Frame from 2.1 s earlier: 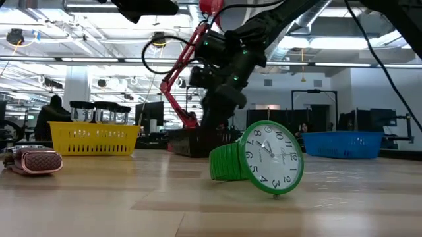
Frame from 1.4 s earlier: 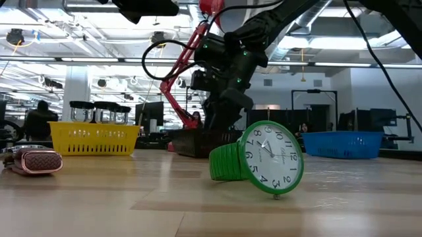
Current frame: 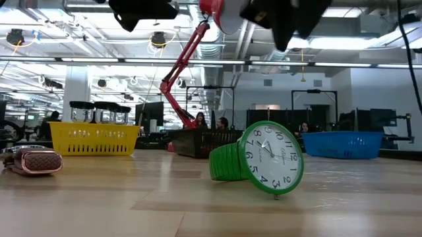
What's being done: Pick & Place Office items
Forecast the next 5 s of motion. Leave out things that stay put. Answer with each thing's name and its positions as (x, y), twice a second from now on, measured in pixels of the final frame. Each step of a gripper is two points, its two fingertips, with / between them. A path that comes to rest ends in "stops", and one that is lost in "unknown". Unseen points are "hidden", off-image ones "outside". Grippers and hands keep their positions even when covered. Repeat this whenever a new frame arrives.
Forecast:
green wristwatch: (257, 159) (257, 159) (257, 159) (257, 159) (257, 159) (257, 159) (257, 159) (257, 159) (256, 159) (231, 155) (233, 119)
robot's right gripper: (303, 38)/(284, 49) (368, 57)/(332, 70) (294, 116)/(270, 119) (296, 97)/(271, 101) (272, 109)/(253, 112) (304, 94)/(259, 101) (342, 81)/(279, 89) (336, 167)/(261, 158) (314, 188)/(266, 183) (268, 173)/(253, 171) (247, 136)/(245, 135)

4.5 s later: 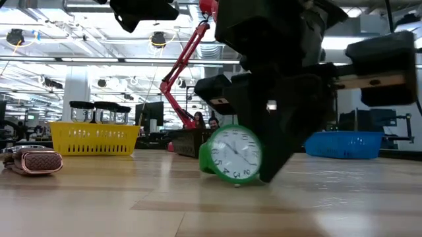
green wristwatch: (231, 155) (233, 119) (280, 67) (314, 59) (312, 72) (310, 85) (312, 101) (321, 123) (327, 139) hidden hidden
robot's right gripper: (268, 173)/(253, 171) (247, 136)/(245, 135) (282, 72)/(282, 72) (309, 70)/(309, 70) (310, 80)/(310, 80) (281, 83)/(281, 83) (300, 108)/(301, 108) (313, 126)/(313, 126) (317, 134)/(317, 134) (315, 133)/(319, 134) (304, 120)/(309, 121)

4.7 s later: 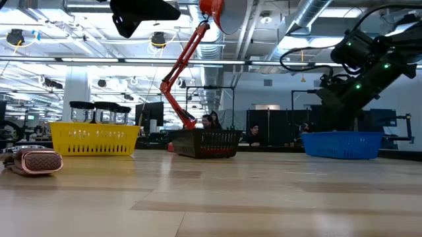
pink case with metal keychain: (33, 161) (33, 161) (33, 161) (33, 161) (33, 161) (33, 161) (33, 160) (35, 160) (76, 123) (143, 62) (184, 24)
robot's left gripper: (180, 15)/outside (181, 16)/outside (181, 16)/outside (182, 16)/outside (154, 42)/(144, 24) (1, 115)/outside (56, 133)/(22, 124) (56, 172)/(9, 175) (65, 164)/(58, 165) (180, 33)/(180, 33) (197, 29)/(198, 29)
robot's right gripper: (314, 132)/(319, 134) (300, 116)/(305, 118) (298, 114)/(303, 116) (290, 101)/(291, 106) (293, 94)/(292, 99) (296, 94)/(294, 99) (296, 94)/(294, 99) (296, 94)/(294, 99) (295, 93)/(293, 99) (287, 75)/(285, 81) (283, 56)/(281, 63)

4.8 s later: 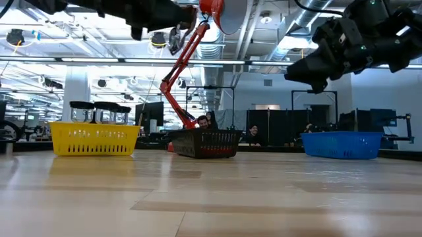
pink case with metal keychain: (183, 25) (186, 24) (190, 22) (194, 21) (192, 21) (192, 22) (192, 23) (193, 23) (193, 23) (194, 23) (202, 23)
robot's left gripper: (190, 19)/(191, 18) (201, 23)/(201, 22) (202, 15)/(202, 14) (202, 13)/(202, 13) (201, 9)/(201, 8) stops
robot's right gripper: (286, 71)/(284, 78) (286, 35)/(282, 43) (284, 18)/(278, 28) (226, 20)/(223, 34) (192, 15)/(189, 30) (189, 12)/(187, 22) (189, 17)/(188, 22) (190, 14)/(189, 20) (190, 17)/(189, 23) (190, 22)/(187, 34) (189, 28)/(188, 29)

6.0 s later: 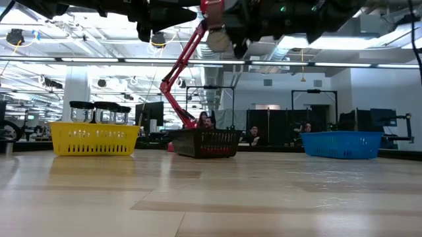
pink case with metal keychain: (217, 24) (255, 51) (292, 78) (330, 105) (343, 125) (342, 136) (340, 138) (340, 139) hidden hidden hidden
robot's right gripper: (200, 26)/(200, 26) (244, 40)/(244, 40) (295, 77)/(295, 77) (321, 105)/(321, 105) (340, 122)/(340, 122) (345, 138)/(350, 136) (328, 117)/(335, 116) (333, 122)/(336, 122) (349, 149)/(349, 149) (332, 132)/(332, 132) (319, 120)/(319, 120)

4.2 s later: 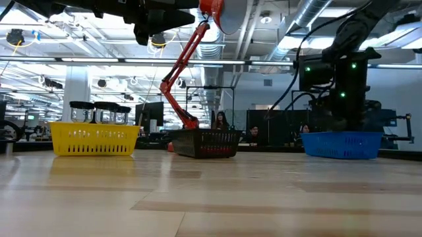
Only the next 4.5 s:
robot's left gripper: (195, 17)/(198, 4) (195, 20)/(198, 7) (194, 17)/(197, 3) (178, 9)/(179, 2) outside (143, 0)/outside (112, 11)/(111, 6) (105, 11)/(104, 7) (107, 23)/(106, 19) (107, 24)/(105, 19)
robot's right gripper: (348, 149)/(348, 149) (330, 127)/(330, 127) (299, 101)/(299, 101) (287, 73)/(287, 73) (282, 70)/(282, 70) (281, 32)/(281, 32) (316, 31)/(316, 31) (336, 40)/(336, 40) (334, 49)/(334, 49) (331, 56)/(331, 56)

